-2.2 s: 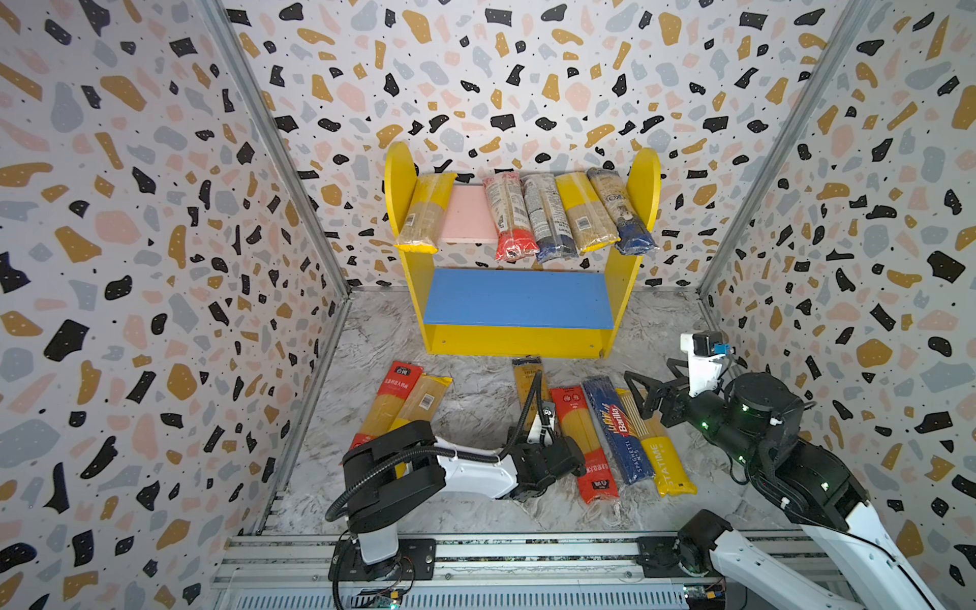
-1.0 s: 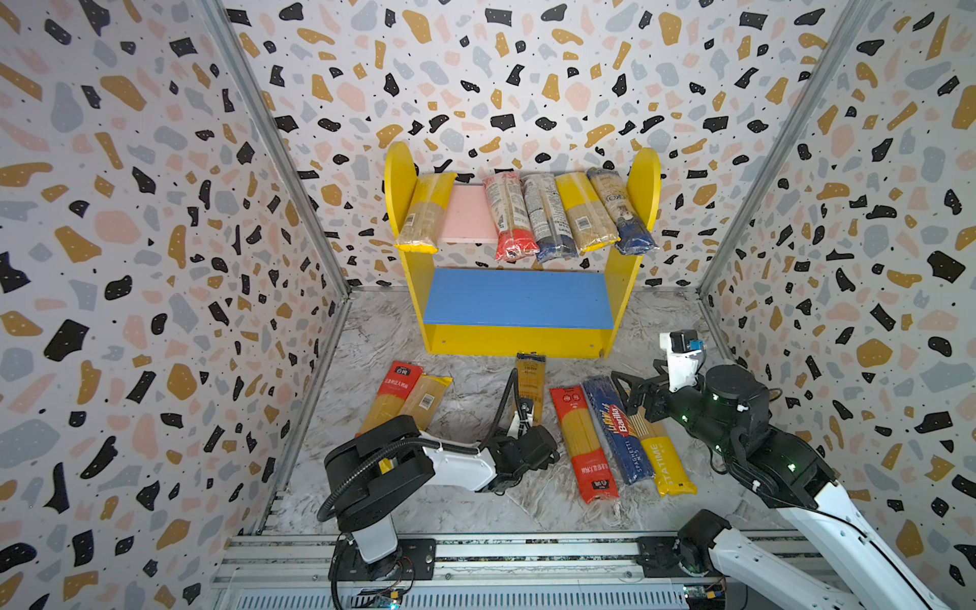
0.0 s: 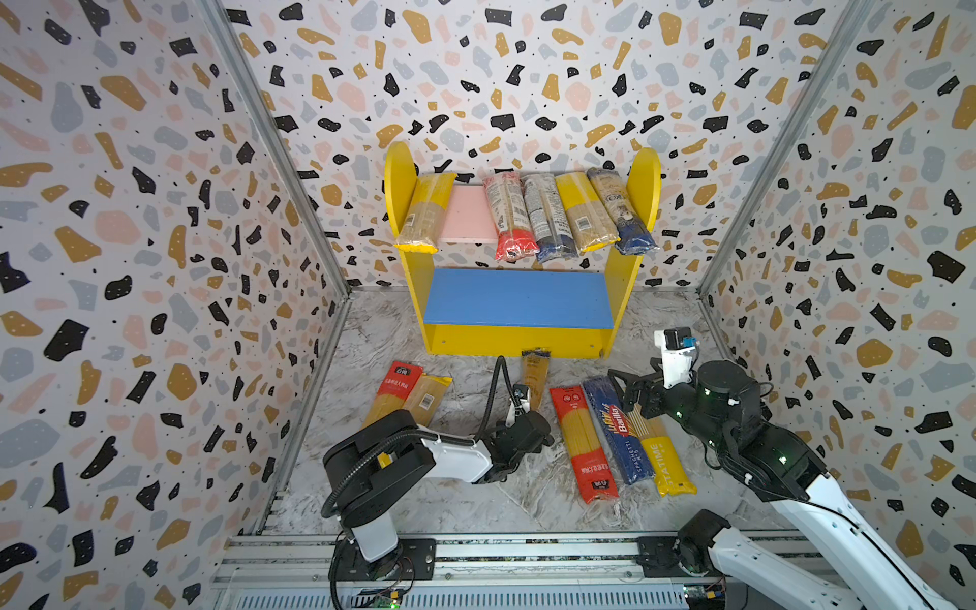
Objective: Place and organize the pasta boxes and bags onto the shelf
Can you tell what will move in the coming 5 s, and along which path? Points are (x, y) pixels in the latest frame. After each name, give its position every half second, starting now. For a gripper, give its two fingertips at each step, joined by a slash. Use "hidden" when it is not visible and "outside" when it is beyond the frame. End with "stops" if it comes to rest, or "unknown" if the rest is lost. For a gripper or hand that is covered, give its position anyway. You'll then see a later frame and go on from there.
clear spaghetti bag with dark blue ends: (529, 400) (516, 410) (493, 411) (469, 391) (446, 371) (435, 350) (446, 302) (469, 237) (481, 189) (475, 190) (471, 193)
robot's left gripper: (526, 422)/(531, 422) (515, 428)/(520, 428) (485, 432)/(490, 433) (458, 421)/(464, 423) (436, 406)/(442, 406) (423, 394)/(430, 395) (428, 349)/(435, 350) (471, 276)/(479, 277) (475, 221)/(482, 222) (466, 220)/(473, 221) (464, 220)/(471, 221)
robot's right gripper: (611, 371)/(650, 360) (609, 368)/(647, 357) (604, 362)/(642, 351) (595, 353)/(633, 342) (595, 350)/(632, 338) (596, 350)/(634, 337) (597, 349)/(635, 336) (602, 343)/(642, 329) (611, 324)/(654, 312) (609, 316)/(653, 304) (610, 315)/(655, 304)

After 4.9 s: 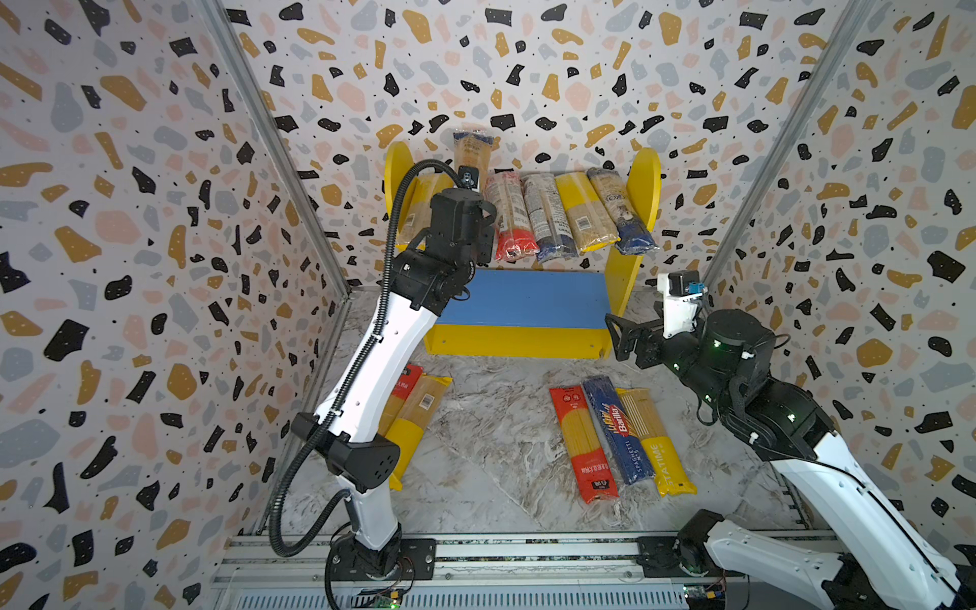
clear spaghetti bag with dark blue ends: (471, 192) (470, 195) (470, 211) stops
robot's left gripper: (464, 221)/(471, 221) (463, 220)/(470, 220) (461, 213)/(475, 213) (456, 192)/(472, 192) (449, 211)/(468, 211) (389, 294)/(426, 291) (391, 380)/(429, 376) (411, 396)/(447, 389) (435, 398)/(469, 394) (471, 396)/(505, 400) (472, 402)/(506, 407)
robot's right gripper: (610, 315)/(655, 304) (611, 311)/(656, 301) (611, 310)/(656, 301) (615, 310)/(662, 300) (617, 310)/(664, 300) (609, 322)/(653, 311) (596, 341)/(635, 329) (588, 368)/(625, 358) (579, 412)/(613, 405) (572, 442)/(606, 436) (570, 461)/(606, 455)

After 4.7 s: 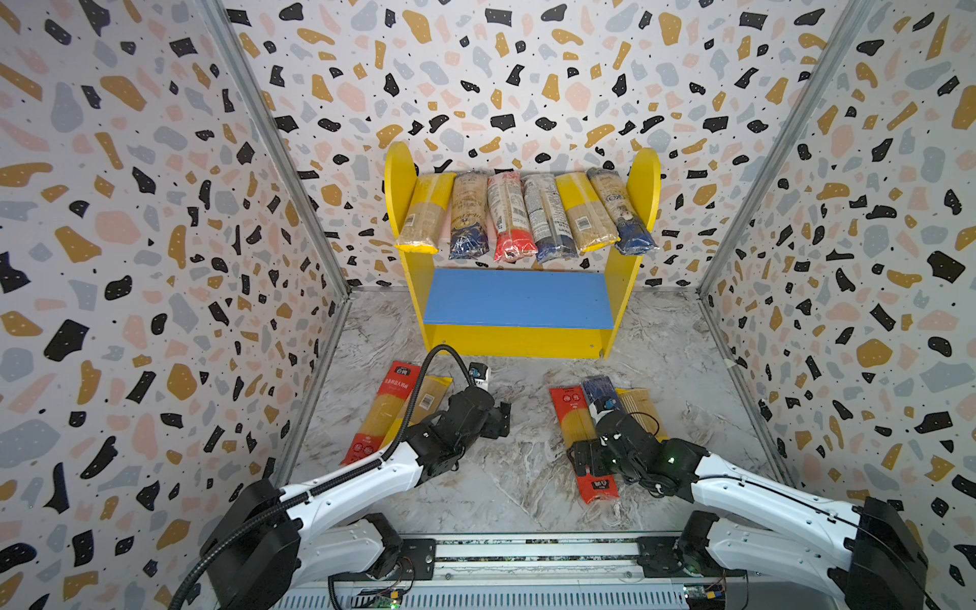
red spaghetti bag: (583, 442) (583, 442) (582, 442) (580, 441) (579, 441) (578, 442) (573, 438) (566, 430) (565, 393) (568, 347) (572, 307)
robot's left gripper: (475, 399)/(508, 404) (470, 402)/(504, 407) (465, 405)/(502, 410) (452, 405)/(491, 407) (445, 407)/(485, 408) (443, 408)/(482, 409) (442, 410)/(482, 411) (439, 408)/(479, 408) stops
robot's right gripper: (571, 452)/(606, 446) (571, 466)/(607, 460) (574, 472)/(605, 466) (575, 469)/(598, 464) (576, 466)/(588, 463) (578, 466)/(588, 464) (578, 462)/(586, 460) (570, 451)/(577, 450) (570, 423)/(577, 421) (571, 368)/(579, 366) (575, 329)/(582, 327)

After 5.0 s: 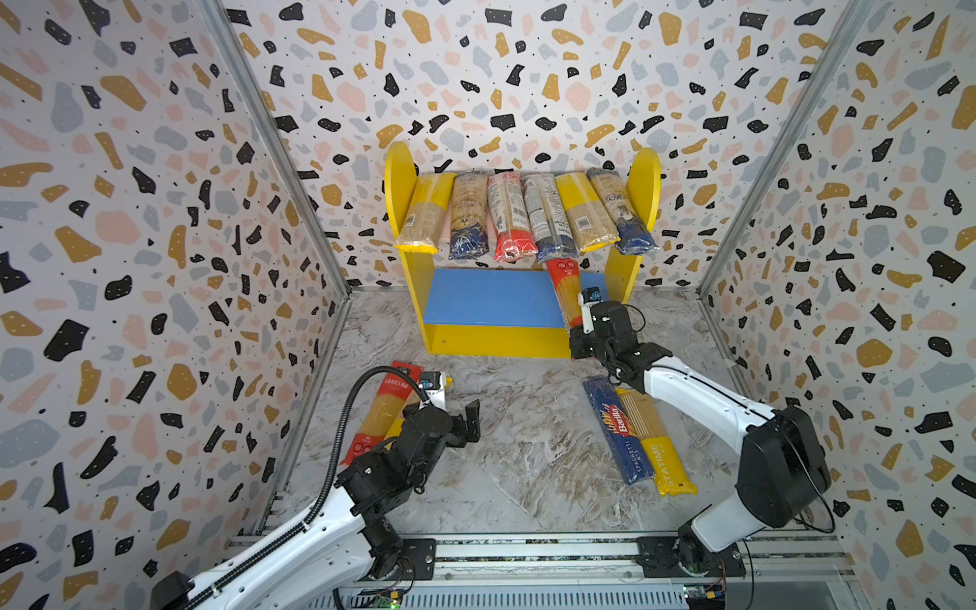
blue Barilla spaghetti pack: (618, 430) (618, 430) (618, 430) (618, 430) (618, 430) (617, 430) (614, 429) (605, 425) (605, 424) (604, 423) (594, 422)
robot's left gripper: (435, 401)/(477, 401) (435, 401)/(477, 401) (435, 401)/(477, 402) (437, 401)/(478, 401) (461, 409)/(501, 412) (476, 416)/(516, 421) (482, 415)/(522, 421) (472, 409)/(513, 414) (471, 409)/(512, 414) (468, 411)/(509, 415) (463, 410)/(504, 415)
robot's right gripper: (575, 329)/(582, 327) (586, 308)/(600, 307) (587, 287)/(606, 287) (591, 318)/(612, 318) (597, 376)/(633, 376) (602, 416)/(637, 420) (600, 438)/(637, 443) (585, 440)/(622, 442) (594, 449)/(632, 452) (602, 449)/(619, 449) (593, 451)/(605, 451)

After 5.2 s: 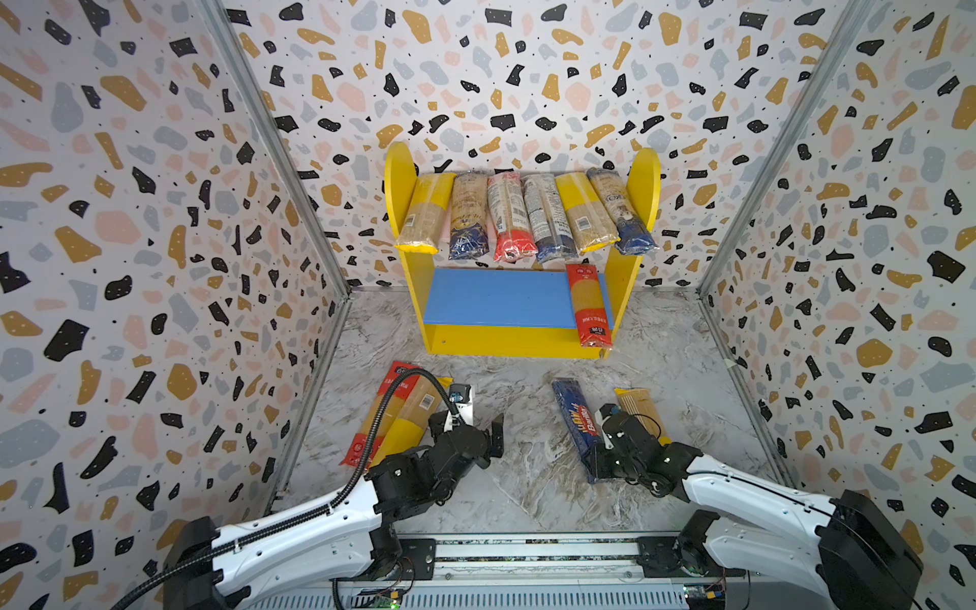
blue Barilla spaghetti pack: (583, 429) (573, 426) (548, 369) (545, 319) (549, 301) stops
yellow spaghetti bag: (656, 441) (656, 441) (656, 441) (656, 441) (656, 441) (656, 441) (656, 441) (656, 441) (656, 441) (653, 441) (634, 437)
robot's left gripper: (459, 410)/(501, 415) (452, 410)/(494, 413) (447, 405)/(490, 407) (438, 404)/(482, 405) (433, 399)/(478, 401) (433, 399)/(478, 401) (432, 400)/(477, 401) (447, 402)/(490, 405) (462, 403)/(505, 408) stops
robot's right gripper: (585, 456)/(597, 456) (576, 454)/(586, 453) (556, 399)/(566, 396) (549, 337)/(562, 335) (546, 316)/(558, 315) (538, 298)/(566, 298) (541, 318)/(572, 316) (601, 369)/(636, 371) (636, 401)/(672, 415) (635, 412)/(670, 428) (617, 425)/(651, 440)

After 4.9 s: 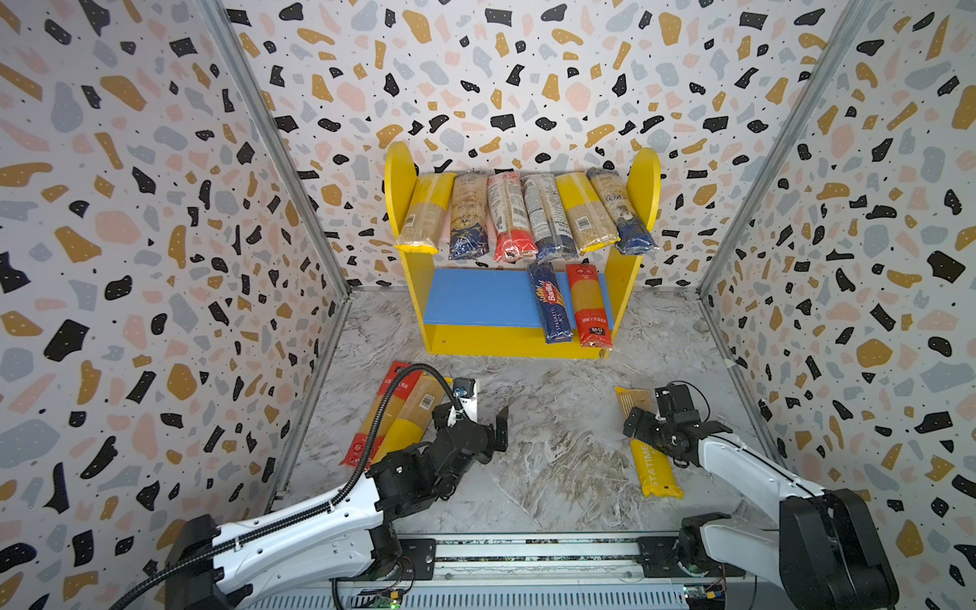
yellow spaghetti bag: (647, 441) (601, 429) (593, 426) (589, 424) (589, 424) (589, 424) (590, 420) (583, 424) (554, 433) (511, 421) (473, 393)
robot's left gripper: (463, 402)/(506, 407) (459, 401)/(501, 407) (464, 409)/(506, 416) (517, 426)/(555, 440) (565, 440)/(603, 458) (572, 441)/(609, 459) (581, 442)/(594, 447) (575, 444)/(587, 449) (545, 453)/(556, 458) (500, 446)/(512, 450) (463, 424)/(476, 425)
robot's right gripper: (627, 423)/(661, 439) (583, 421)/(616, 431) (574, 423)/(607, 431) (620, 417)/(654, 431) (631, 413)/(665, 429) (634, 412)/(668, 429) (634, 412)/(667, 428) (632, 409)/(665, 425) (631, 402)/(664, 417) (622, 396)/(655, 408) (613, 398)/(647, 408)

